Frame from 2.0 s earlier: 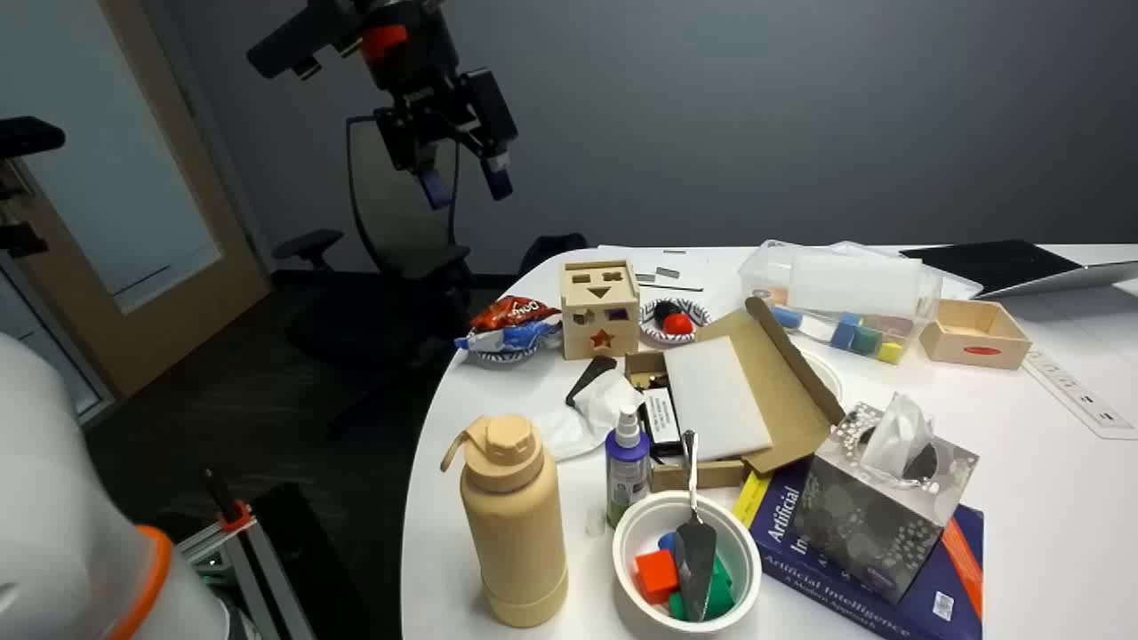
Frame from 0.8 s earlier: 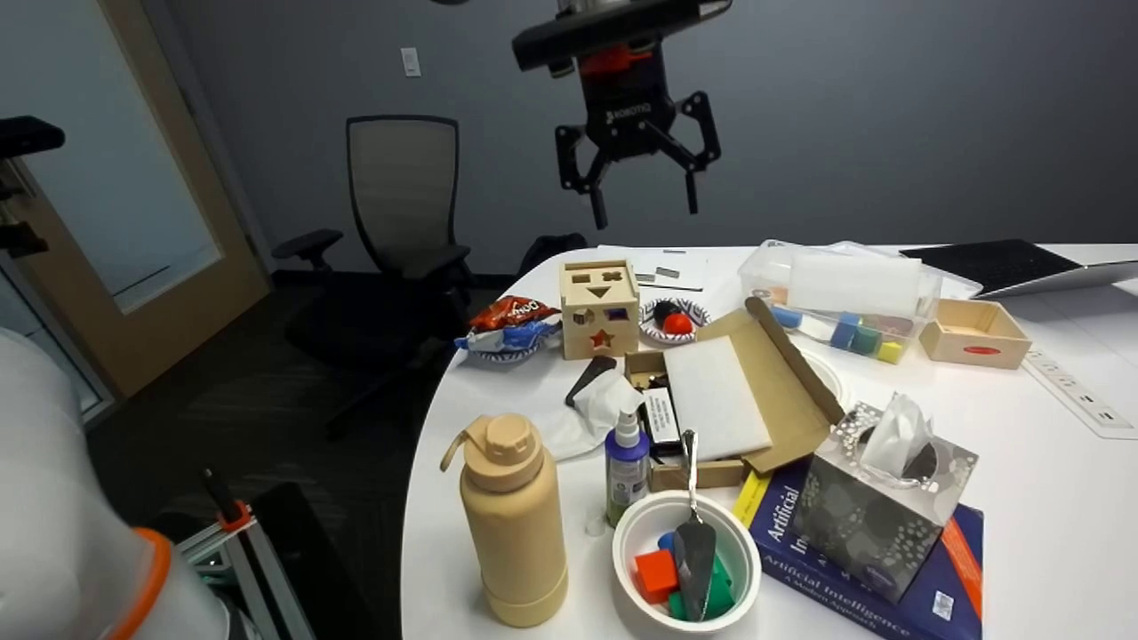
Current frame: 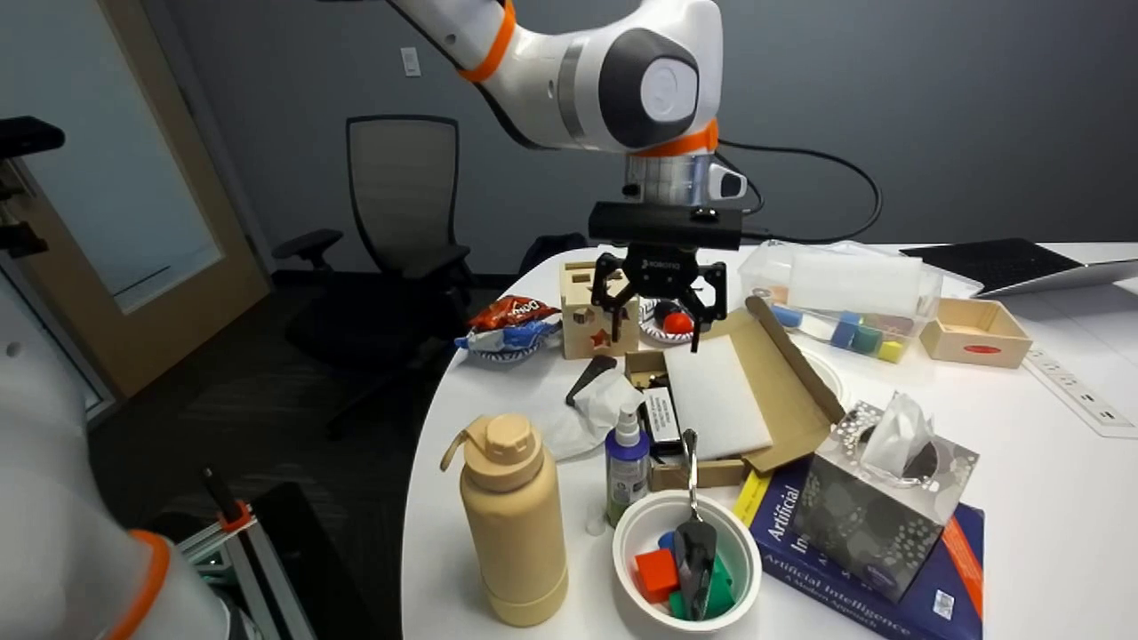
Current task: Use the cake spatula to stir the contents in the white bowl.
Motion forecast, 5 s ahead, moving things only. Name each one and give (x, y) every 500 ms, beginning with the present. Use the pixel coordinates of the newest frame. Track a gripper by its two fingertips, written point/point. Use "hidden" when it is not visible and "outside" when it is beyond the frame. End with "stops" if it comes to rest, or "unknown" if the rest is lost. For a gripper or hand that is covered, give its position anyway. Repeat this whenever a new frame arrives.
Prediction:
gripper: (692, 350)/(620, 342) (710, 400)/(641, 384) (707, 424)/(639, 405) (711, 443)/(646, 421) (717, 461)/(653, 438) (713, 468)/(651, 444) (713, 470)/(651, 443) (708, 474)/(649, 448) (696, 476)/(658, 459) (699, 476)/(661, 458) (697, 472)/(669, 460)

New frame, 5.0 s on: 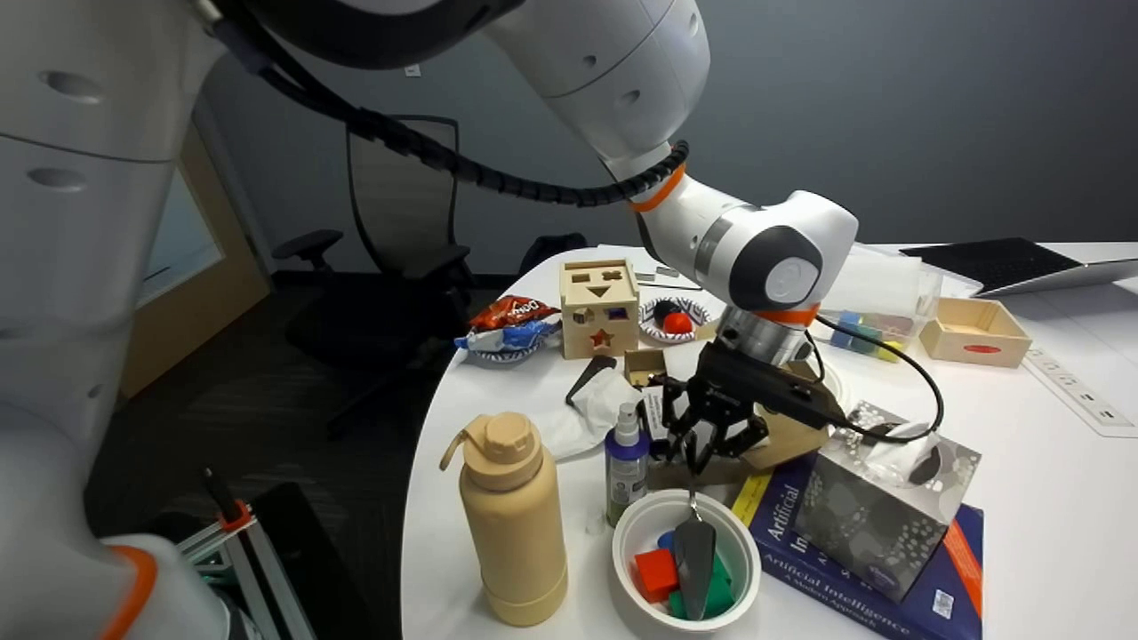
metal cake spatula: (695, 544) (674, 527) (673, 524) (688, 514) (700, 498) (701, 500) (699, 507) (693, 513) (673, 519) (676, 515) (679, 511)
red cube: (656, 574) (653, 574) (653, 574) (653, 572) (651, 557) (651, 555) (652, 560) (647, 565) (628, 570) stops
green cylinder: (699, 603) (690, 604) (689, 604) (688, 602) (686, 586) (683, 586) (683, 595) (679, 602) (665, 613) stops
gripper: (697, 472)/(669, 460) (687, 466)/(683, 465) (685, 464)/(682, 463) (702, 443)/(700, 442) (711, 427)/(708, 426) (710, 421)/(708, 420) (710, 423)/(708, 422) (705, 421)/(702, 420) (685, 429)/(683, 428) (701, 417)/(699, 416) (697, 420)/(695, 420)

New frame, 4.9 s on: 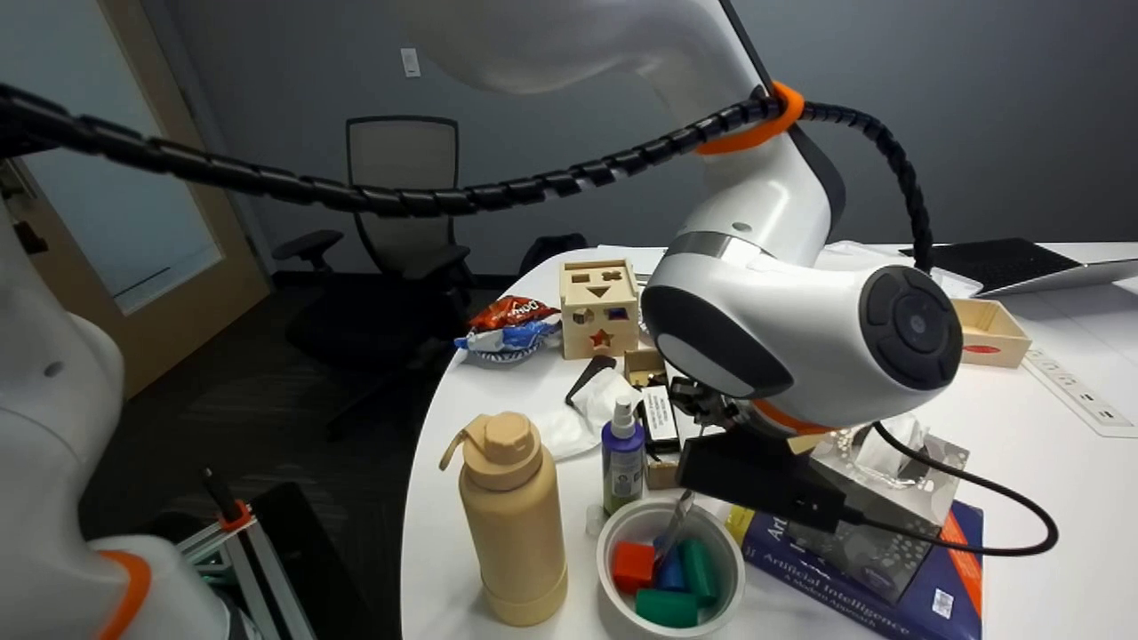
red cube: (633, 565) (636, 559) (631, 564) (639, 558) (649, 554) (646, 549) (641, 543) (656, 541) (664, 544) (656, 544) (647, 543)
blue block: (669, 564) (670, 560) (661, 560) (668, 554) (681, 554) (678, 554) (673, 551) (688, 554) (695, 558) (689, 555) (681, 555)
gripper: (698, 421)/(696, 420) (688, 425)/(686, 424) (696, 420)/(694, 419) (710, 411)/(707, 410) (701, 418)/(698, 417) (691, 415)/(689, 414) (696, 410)/(694, 410) (727, 408)/(725, 408) (732, 412)/(729, 411) (714, 408)/(711, 408) (688, 401)/(686, 401)

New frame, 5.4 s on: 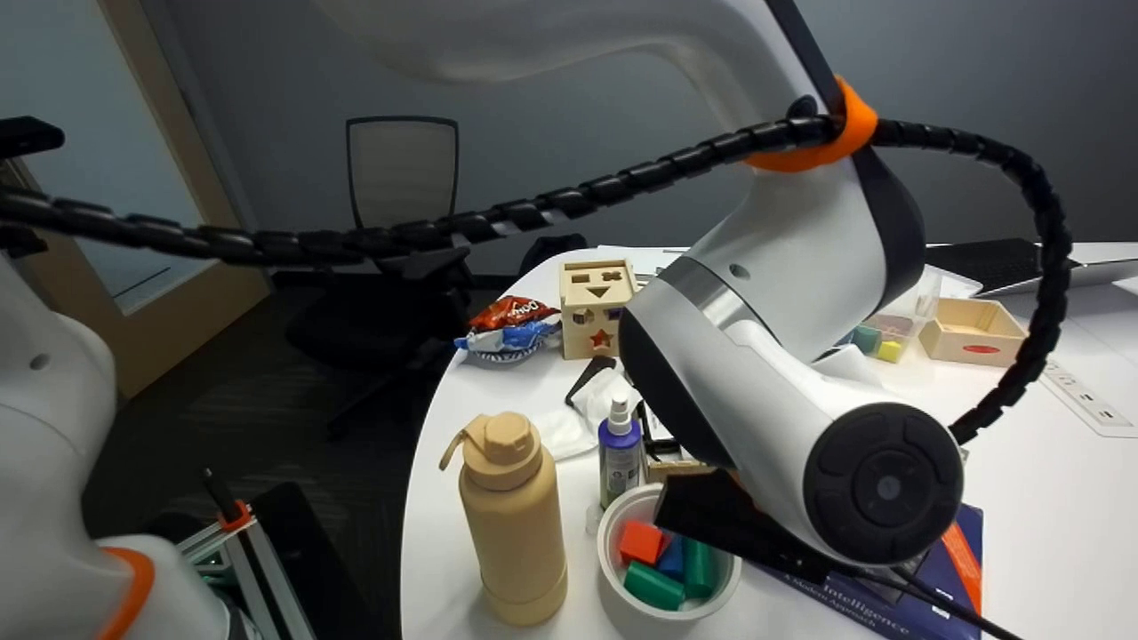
green cylinder: (654, 587) (663, 585) (662, 583) (661, 582) (660, 586) (658, 590) (652, 589) (636, 585) stops
gripper: (715, 410)/(712, 409) (739, 405)/(736, 404) (721, 401)/(718, 400) (714, 406)/(712, 405) (702, 412)/(699, 411) (722, 401)/(719, 400) (702, 400)/(699, 400) (687, 406)/(685, 405) (693, 410)/(681, 406) (718, 416)/(667, 396) (740, 412)/(671, 387)

